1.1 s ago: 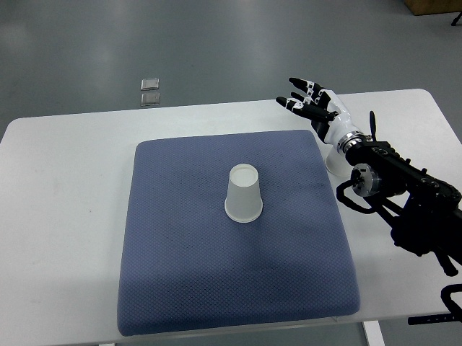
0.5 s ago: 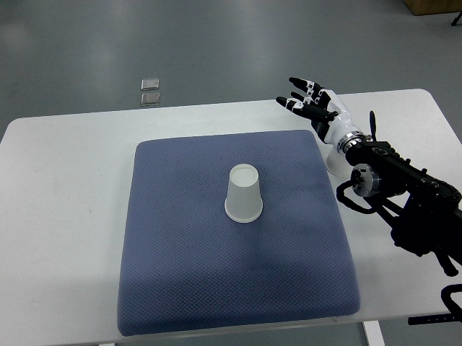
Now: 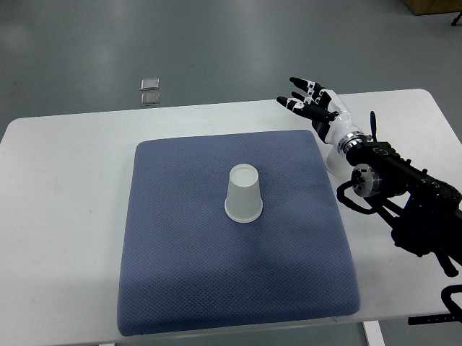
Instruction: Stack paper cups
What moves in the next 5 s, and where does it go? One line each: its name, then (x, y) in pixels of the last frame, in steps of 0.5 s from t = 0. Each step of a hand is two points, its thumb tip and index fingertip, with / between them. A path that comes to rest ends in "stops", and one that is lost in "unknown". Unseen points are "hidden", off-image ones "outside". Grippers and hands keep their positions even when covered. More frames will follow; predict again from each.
white paper cup: (345, 153) (345, 153) (345, 153) (345, 153) (345, 153) (345, 153) (345, 153) (345, 153) (346, 148) (319, 123) (275, 118)
right robot hand: (279, 100)/(290, 79) (281, 98)/(293, 77) (282, 93)/(294, 71) (288, 86)/(300, 63) (304, 84)/(311, 57) (319, 132)/(306, 99) (346, 156)/(326, 130) (354, 155)/(333, 131) (355, 149)/(335, 129) (331, 124)/(310, 103) (290, 118)/(265, 94)

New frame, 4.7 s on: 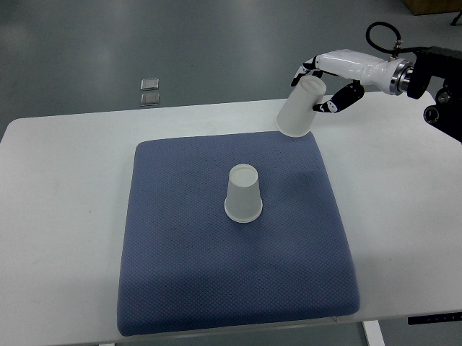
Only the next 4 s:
white paper cup: (300, 107) (256, 126) (253, 151) (242, 163) (245, 166) (244, 184) (243, 191) stops
right robot hand: (313, 108)/(292, 85) (274, 125)/(246, 101) (271, 148)/(241, 129) (260, 160)/(230, 141) (263, 166)/(232, 146) (270, 158)/(238, 134) (277, 137)/(259, 111) (286, 107)/(291, 81) (287, 95)/(298, 74)

